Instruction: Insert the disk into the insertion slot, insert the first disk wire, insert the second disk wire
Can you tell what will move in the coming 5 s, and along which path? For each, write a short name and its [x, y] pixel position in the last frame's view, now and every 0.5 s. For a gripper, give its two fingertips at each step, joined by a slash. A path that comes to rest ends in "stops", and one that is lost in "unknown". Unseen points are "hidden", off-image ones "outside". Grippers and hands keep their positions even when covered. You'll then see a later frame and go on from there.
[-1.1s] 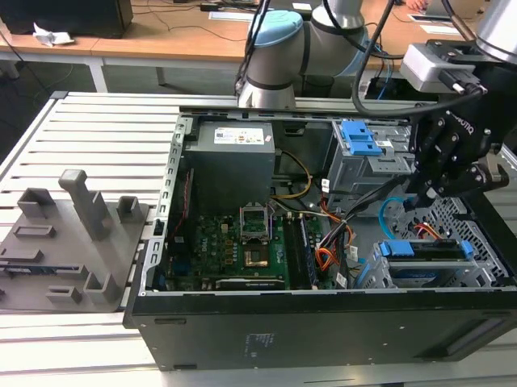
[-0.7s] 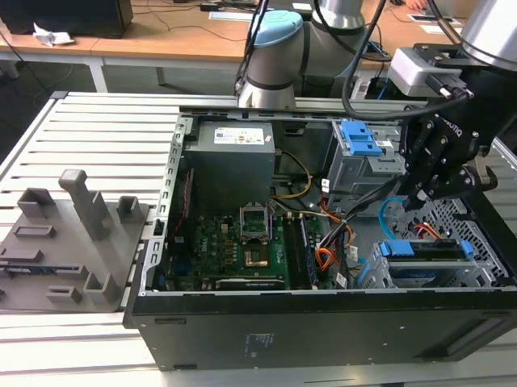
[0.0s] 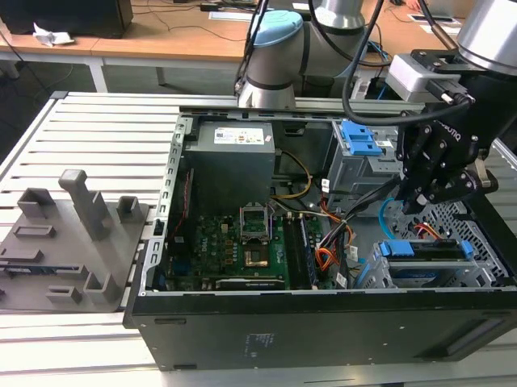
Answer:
blue SATA cable: [388, 212] [388, 212] [390, 213] [394, 218] [398, 223] [400, 225] [401, 224] [403, 224] stops
gripper: [403, 198]/[411, 210] [403, 199]/[411, 210] [405, 202]/[408, 206] [413, 217]/[416, 222] [421, 233]/[424, 237] [424, 238]/[427, 243] [427, 239]/[430, 243] stops

